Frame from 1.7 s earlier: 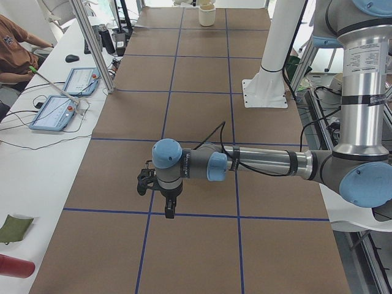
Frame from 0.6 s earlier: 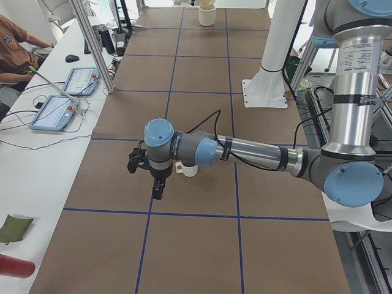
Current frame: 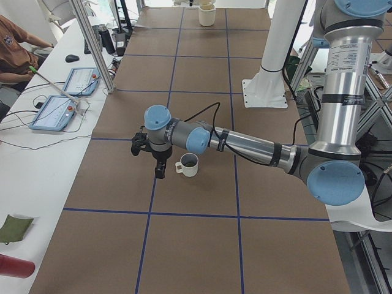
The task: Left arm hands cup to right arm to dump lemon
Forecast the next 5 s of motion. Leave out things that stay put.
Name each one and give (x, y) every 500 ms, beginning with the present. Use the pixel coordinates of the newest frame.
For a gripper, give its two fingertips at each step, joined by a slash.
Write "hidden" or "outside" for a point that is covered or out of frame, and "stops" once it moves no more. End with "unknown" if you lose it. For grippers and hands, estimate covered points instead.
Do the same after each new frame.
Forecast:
white mug: (188, 165) (188, 165) (188, 165) (188, 165) (188, 165) (182, 154) (171, 130) (165, 112) (161, 95) (160, 83) (162, 77)
robot's left gripper: (162, 176)/(166, 158) (179, 171)/(179, 154) (185, 174)/(185, 158) (188, 177)/(188, 161) (189, 176)/(189, 167) (189, 165)/(189, 164) (173, 138)/(173, 137) (166, 112)/(166, 112) (164, 97)/(164, 96) (163, 83)/(163, 83) (165, 78)/(165, 78)
robot's right gripper: (191, 7)/(190, 2) (189, 9)/(188, 4) (189, 9)/(188, 4) (189, 9)/(188, 4) (189, 9)/(188, 4) (188, 8)/(187, 3) (183, 10)/(180, 5) (175, 19)/(171, 13) (171, 36)/(165, 29) (176, 53)/(171, 45) (184, 60)/(177, 54)

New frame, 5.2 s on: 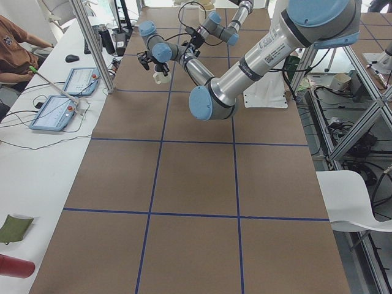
white mug: (162, 75) (167, 72) (172, 70) (175, 68) (178, 66) (180, 62) (181, 56) (182, 49) (180, 31) (187, 13) (197, 5)
robot's left gripper: (166, 76)/(166, 75) (170, 72)/(170, 72) (176, 69)/(176, 69) (181, 66)/(181, 66) (184, 65)/(183, 65) (184, 65)/(184, 65) (183, 67)/(178, 59) (172, 66)/(165, 56) (165, 69)/(158, 58) stops
robot's right gripper: (186, 62)/(179, 56) (186, 66)/(179, 60) (184, 68)/(177, 61) (184, 69)/(177, 62) (184, 69)/(177, 62) (183, 70)/(177, 63) (182, 70)/(177, 64) (180, 65)/(175, 59) (179, 39)/(176, 33) (188, 19)/(186, 14) (198, 6)/(196, 4)

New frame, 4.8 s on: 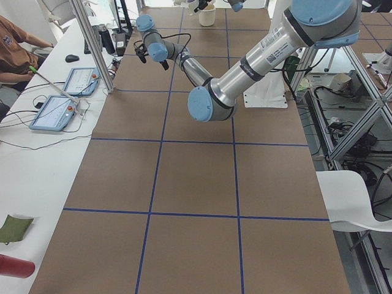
white mug: (194, 5) (202, 3) (207, 2) (209, 2) (209, 2) (208, 2) (208, 2) (207, 1) (206, 1) (205, 1) hidden
robot's right gripper: (194, 11)/(191, 7) (203, 3)/(201, 2) (209, 3)/(208, 5) (213, 3)/(213, 7) (211, 2)/(212, 7) (209, 1)/(212, 8) outside/(210, 6) outside/(208, 3) outside/(208, 1) outside outside

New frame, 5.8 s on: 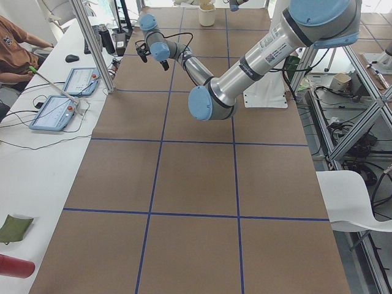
white mug: hidden hidden hidden hidden hidden hidden (163, 6) (164, 18) (165, 31) (167, 44) (168, 49)
robot's left gripper: (166, 70)/(159, 59) (166, 70)/(159, 59) (166, 70)/(159, 59) (166, 71)/(160, 60) (166, 72)/(159, 61) (165, 73)/(159, 62) (164, 74)/(158, 63) (163, 74)/(157, 62) (159, 72)/(154, 60) (156, 69)/(150, 57) (159, 67)/(153, 54)
robot's right gripper: outside outside outside/(206, 1) outside/(201, 1) outside outside (161, 10)/(161, 6) (158, 31)/(158, 23) (164, 46)/(162, 36) (167, 55)/(165, 44) (166, 61)/(164, 50)

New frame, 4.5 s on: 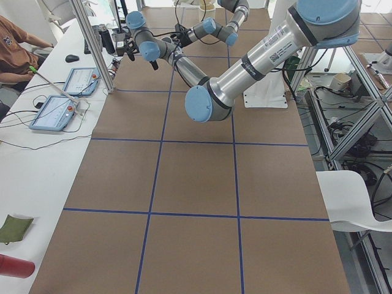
white mug: (167, 44) (168, 49) (169, 52) (170, 54) (170, 54) (170, 54) (170, 54) (167, 55) (163, 56) (155, 57) (138, 70)
robot's left gripper: (156, 69)/(150, 57) (159, 67)/(153, 54) (167, 63)/(162, 51) (168, 63)/(165, 52) (166, 63)/(163, 54) (167, 64)/(165, 56) (167, 63)/(166, 58) (167, 62)/(167, 60) (167, 61)/(167, 61) (158, 60)/(158, 59) (137, 67)/(137, 66)
robot's right gripper: (167, 55)/(165, 44) (166, 61)/(164, 50) (166, 63)/(164, 51) stops

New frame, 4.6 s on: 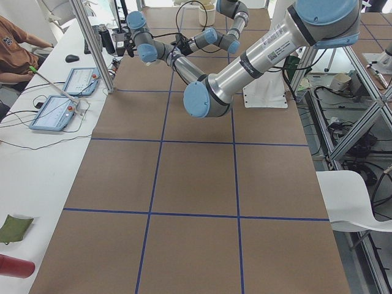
white mug: (149, 58) (134, 75) (120, 93) (140, 121) (160, 149) (176, 162) (183, 167) (187, 169) stops
robot's left gripper: (153, 60)/(153, 59) (132, 73)/(131, 72) (121, 96)/(121, 95) (137, 124)/(137, 123) (162, 154)/(162, 154) (177, 166)/(177, 166) (187, 172)/(186, 169) (188, 171)/(187, 157) (174, 176)/(179, 159) (161, 189)/(170, 172) (154, 197)/(165, 181)
robot's right gripper: (168, 64)/(166, 52) (168, 63)/(165, 51) (158, 49)/(156, 40) (159, 26)/(159, 21) (173, 14)/(173, 8) (183, 8)/(182, 1) (185, 9)/(183, 1) (185, 9)/(183, 2) (189, 8)/(187, 2) (198, 9)/(196, 4) (201, 11)/(201, 7)

